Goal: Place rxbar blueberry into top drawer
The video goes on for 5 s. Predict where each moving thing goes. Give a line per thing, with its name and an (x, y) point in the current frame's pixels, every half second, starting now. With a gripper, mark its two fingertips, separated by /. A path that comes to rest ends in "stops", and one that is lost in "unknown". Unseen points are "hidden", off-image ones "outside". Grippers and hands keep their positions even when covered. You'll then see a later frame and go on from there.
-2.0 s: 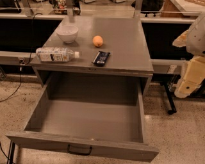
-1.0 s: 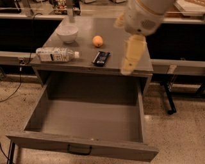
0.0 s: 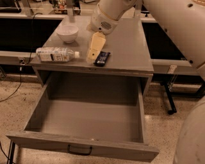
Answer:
robot gripper: (90, 61)/(88, 28) (92, 64)/(92, 30) (98, 69)/(102, 36) (100, 70)/(108, 40) (102, 67)/(112, 41) (103, 65)/(113, 42) (101, 65)/(111, 43) (100, 63)/(107, 48) (100, 61)/(104, 49) stops

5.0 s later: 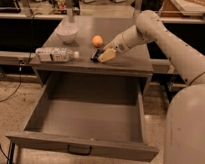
dark blue rxbar blueberry: (99, 56) (99, 56) (99, 56) (98, 54) (98, 53) (97, 51) (94, 49) (92, 52) (91, 55) (87, 66) (81, 73)
robot gripper: (100, 61)/(104, 49) (100, 61)/(104, 49) (100, 61)/(104, 49) (99, 59)/(103, 48) (99, 58)/(102, 46) (98, 57)/(100, 44) (96, 56)/(98, 41) (95, 59)/(96, 44) (94, 61)/(94, 46) (89, 73)/(90, 57) (84, 81)/(84, 63)

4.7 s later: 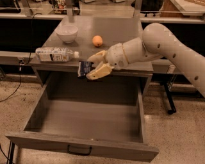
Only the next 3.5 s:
dark blue rxbar blueberry: (85, 70) (79, 75) (78, 85) (86, 102) (94, 114) (96, 116) (97, 118) (97, 119)
robot gripper: (87, 77)/(88, 60) (83, 83)/(82, 65) (81, 92)/(80, 74) (89, 109)/(89, 93) (96, 121)/(97, 104) (98, 122)/(99, 106) (99, 124)/(100, 107) (98, 125)/(100, 106)

